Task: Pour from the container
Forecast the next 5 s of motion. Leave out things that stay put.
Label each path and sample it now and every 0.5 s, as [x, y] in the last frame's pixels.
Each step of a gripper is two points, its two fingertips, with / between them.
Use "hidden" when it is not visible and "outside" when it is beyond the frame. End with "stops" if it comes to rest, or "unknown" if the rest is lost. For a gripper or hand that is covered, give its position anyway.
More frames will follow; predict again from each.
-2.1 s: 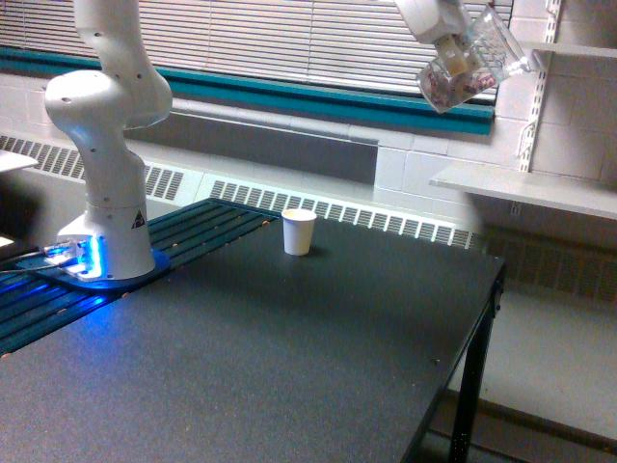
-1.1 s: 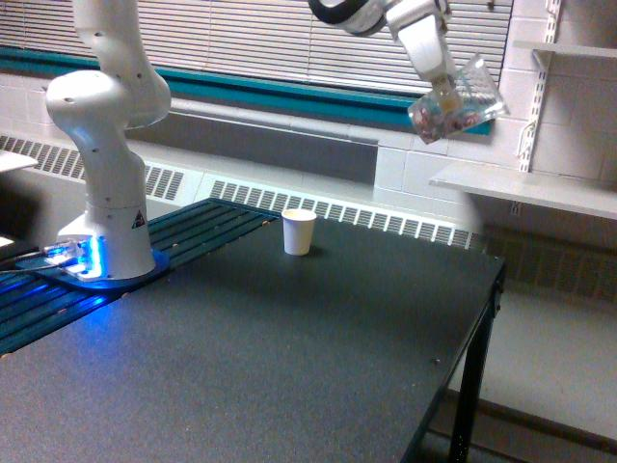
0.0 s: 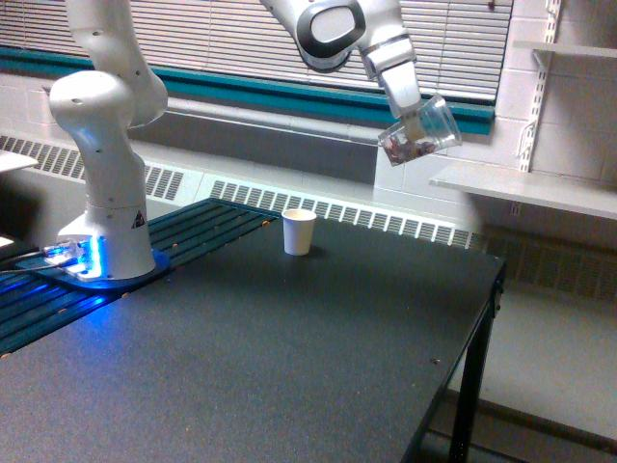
clear plastic container: [420, 132] [404, 137] [375, 150] [354, 148] [329, 150] [308, 157] [291, 166] [282, 170] [277, 175] [275, 182] [274, 188]
small colorful pieces: [407, 150] [393, 154] [363, 165] [343, 161] [318, 164] [297, 171] [279, 179] [270, 182] [265, 186] [263, 191] [261, 196]
gripper: [416, 141]/[416, 141] [402, 144]/[401, 144] [374, 157]/[373, 157] [355, 151]/[354, 151] [329, 156]/[328, 156] [308, 163]/[307, 162] [290, 173]/[289, 172] [281, 176]/[280, 175] [277, 180]/[276, 179] [275, 188]/[274, 187] [273, 193]/[272, 192]

